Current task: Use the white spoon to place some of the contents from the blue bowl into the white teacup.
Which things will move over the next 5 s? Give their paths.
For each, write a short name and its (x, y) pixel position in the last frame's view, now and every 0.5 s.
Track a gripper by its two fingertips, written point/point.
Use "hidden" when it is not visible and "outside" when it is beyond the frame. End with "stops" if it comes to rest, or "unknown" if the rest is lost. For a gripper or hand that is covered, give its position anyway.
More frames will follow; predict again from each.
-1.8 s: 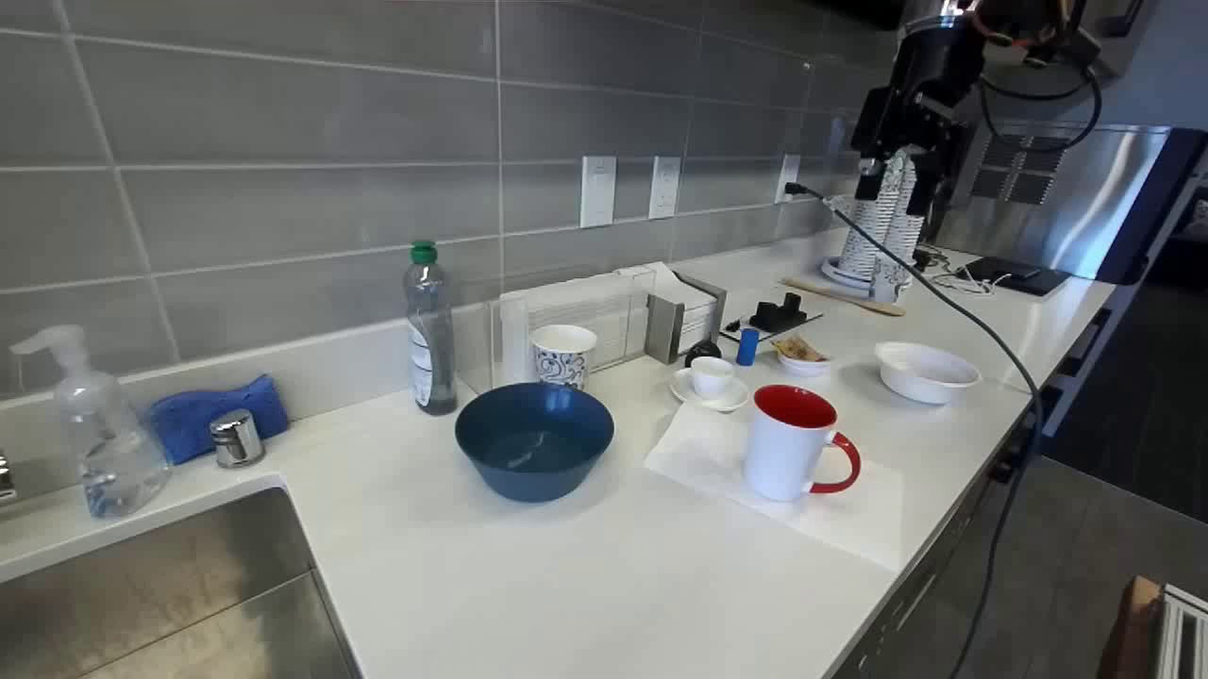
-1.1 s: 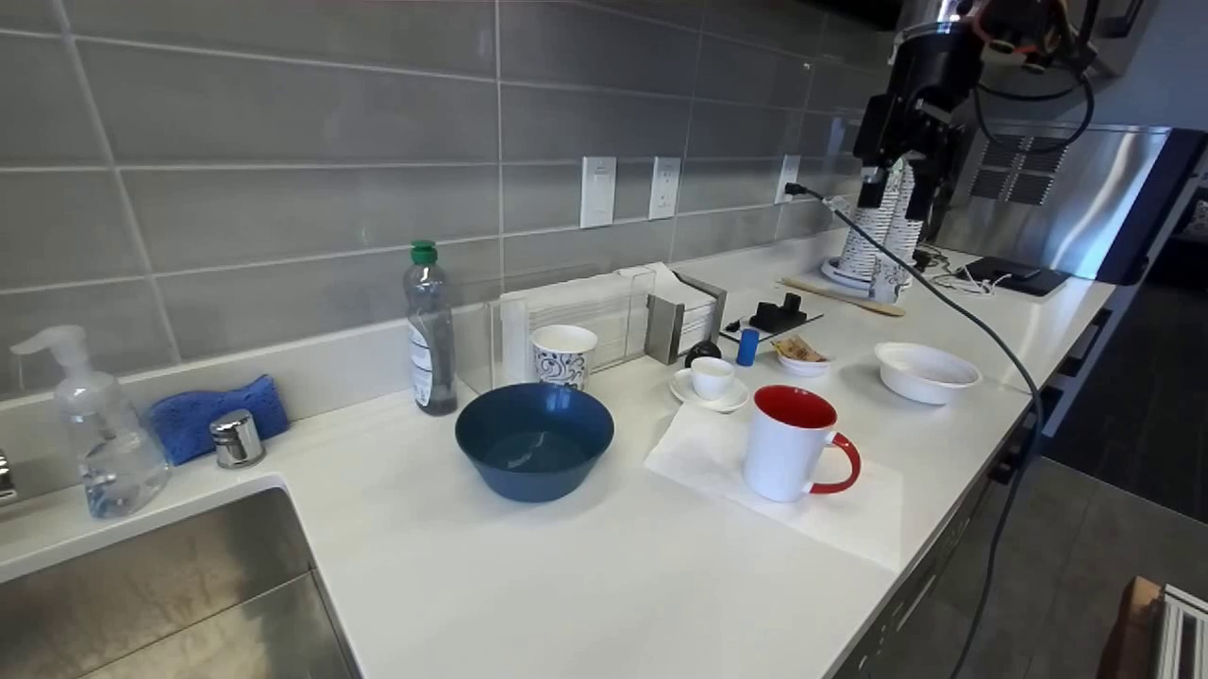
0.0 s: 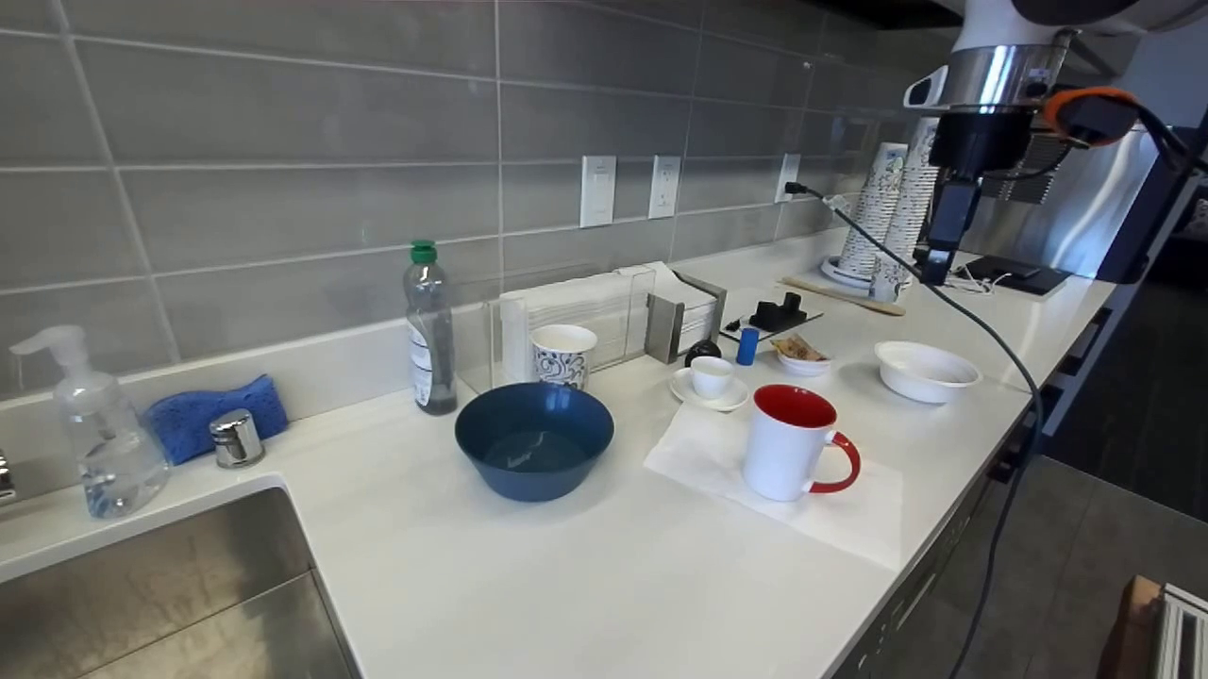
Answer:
gripper: (940, 268)/(931, 284) (926, 296)/(936, 318) (923, 332)/(952, 360) (911, 333)/(941, 364) (859, 377)/(887, 413) (839, 395)/(869, 433) (836, 405)/(867, 443) (825, 424)/(849, 452) (813, 435)/(826, 451) stops

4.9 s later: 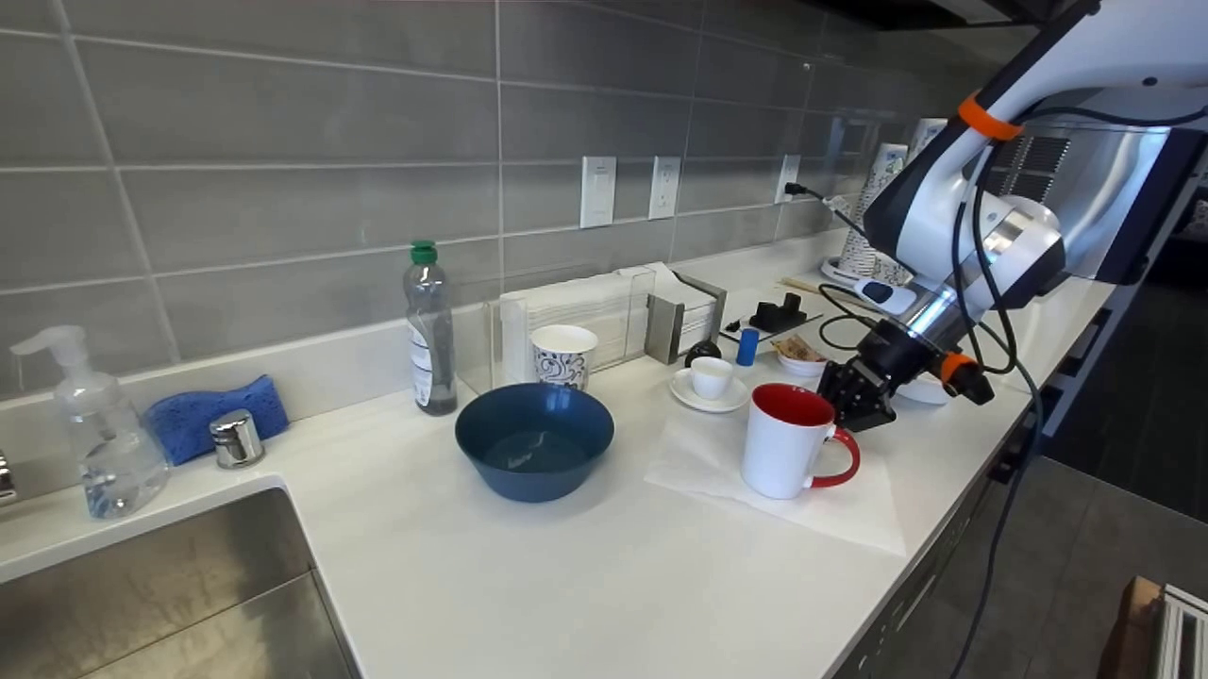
white spoon: hidden hidden (836, 360) (822, 328) (813, 321) (785, 325) (707, 345) (657, 365) (639, 370) (591, 391) (566, 413)
gripper: (812, 437)/(816, 443) (843, 426)/(847, 431) (863, 375)/(867, 380) (859, 318)/(864, 324) (850, 310)/(855, 317) (832, 306)/(837, 312) (734, 324)/(740, 330) (693, 340)/(699, 346) (665, 347)/(671, 354) (622, 361)/(628, 367) (592, 382)/(597, 389)

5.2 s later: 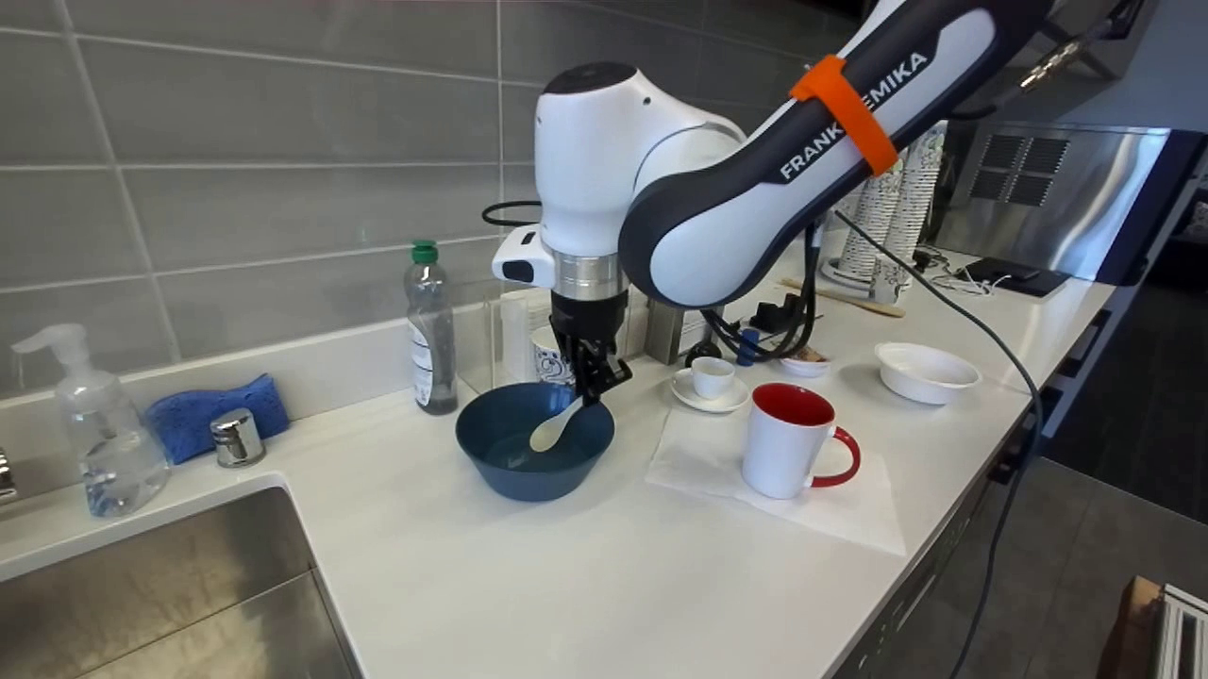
white spoon: (557, 424) (547, 427) (537, 430) (528, 436) (520, 442) (515, 443) (515, 442) (515, 442) (511, 441) (506, 439) (519, 424)
gripper: (584, 393)/(590, 399) (573, 397)/(578, 403) (566, 400)/(572, 407) (557, 409)/(563, 415) (550, 414)/(555, 420) (545, 419)/(551, 425) (545, 421)/(551, 427) (544, 420)/(550, 426) (537, 418)/(544, 423) (537, 417)/(543, 423) (553, 405)/(560, 411)

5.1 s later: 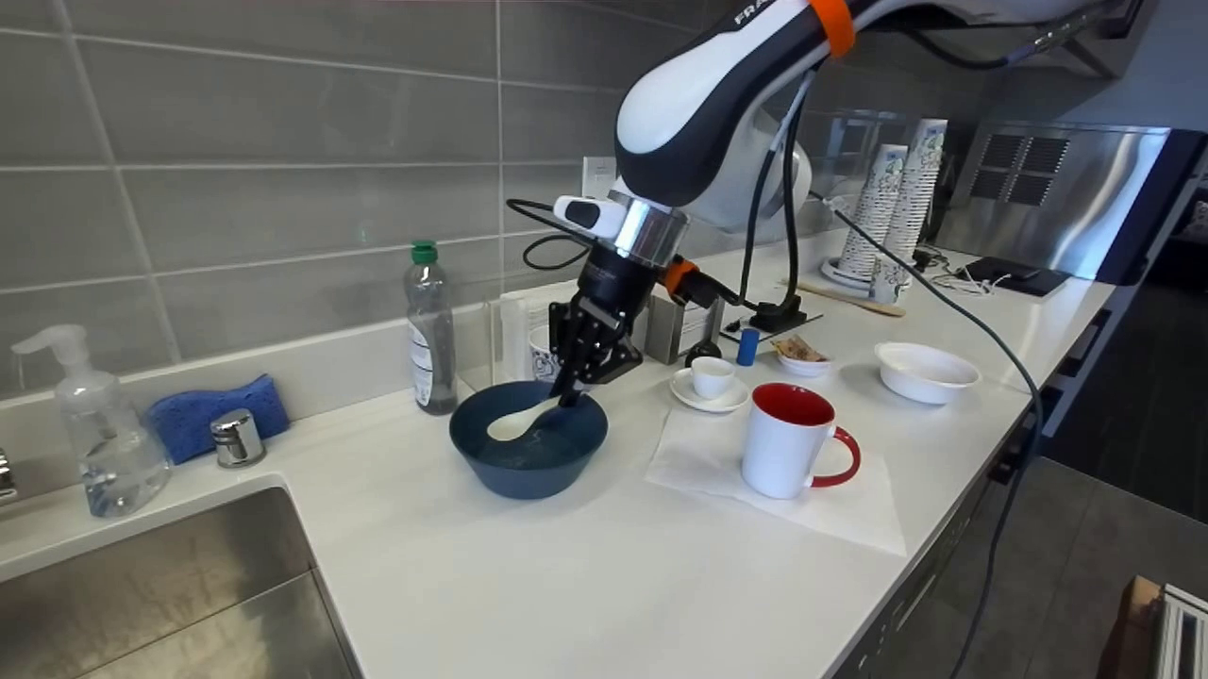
white spoon: (525, 419) (578, 378) (647, 359) (712, 343) (716, 344) (722, 339) (736, 338) (746, 349) (748, 354) stops
gripper: (560, 400)/(566, 406) (613, 370)/(619, 376) (691, 344)/(697, 350) (750, 345)/(755, 351) (751, 347)/(755, 353) (753, 340)/(757, 345) (771, 343)/(772, 348) (784, 354)/(785, 358) stops

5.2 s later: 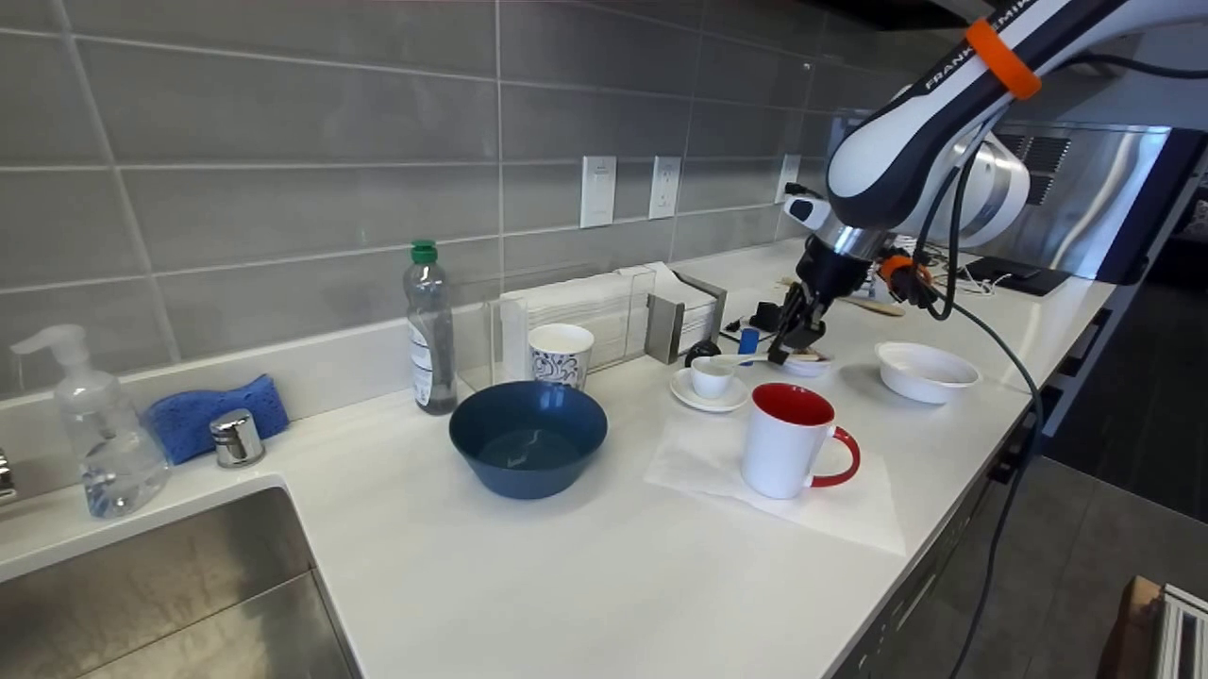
gripper: (775, 357)/(775, 362) (771, 351)/(771, 356) (775, 349)/(776, 354) (773, 346)/(774, 351) (771, 337)/(773, 343) (774, 330)/(776, 336) (767, 327)/(770, 333) (772, 321)/(775, 328) (764, 322)/(767, 329) (756, 322)/(759, 329) (754, 324)/(757, 331)

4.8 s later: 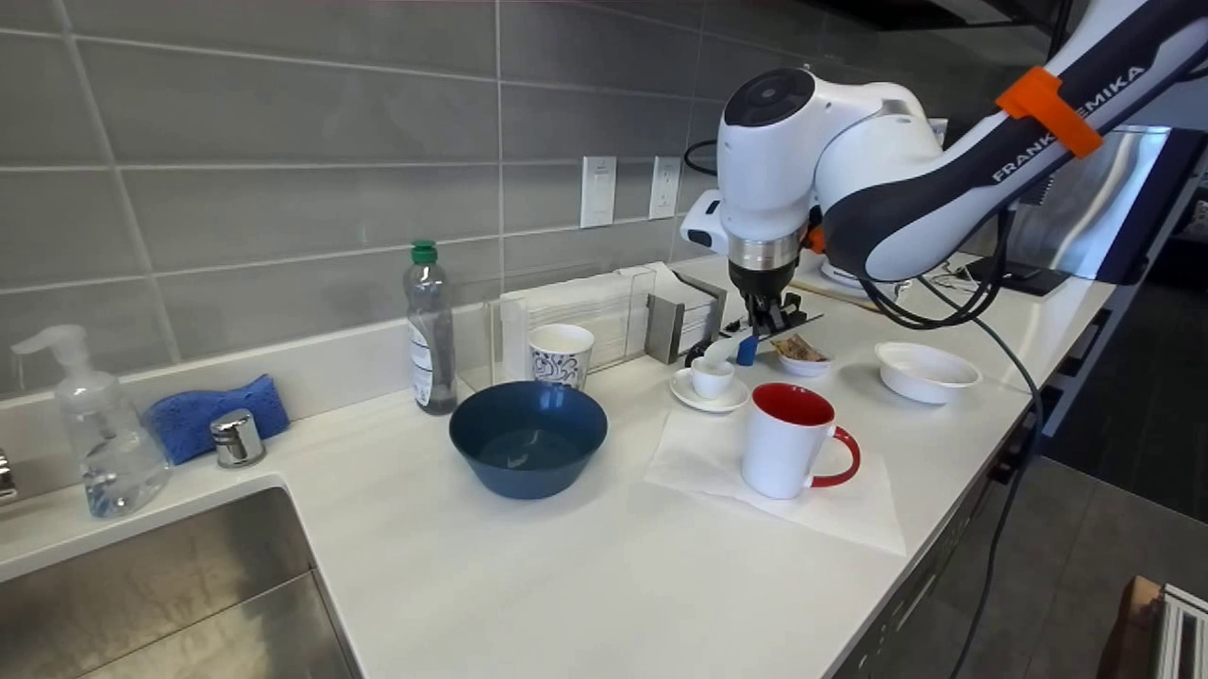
white spoon: (730, 345) (727, 353) (728, 355) (727, 352) (725, 348) (733, 348) (739, 365) (743, 393) (761, 396) (780, 398) hidden
gripper: (754, 323)/(757, 330) (750, 332)/(753, 339) (752, 338)/(755, 345) (758, 331)/(761, 338) (757, 334)/(758, 341) (780, 345)/(781, 351) (771, 354)/(772, 361) (776, 389)/(779, 395) (792, 394)/(795, 400) (814, 406)/(817, 412) (803, 404)/(815, 423)

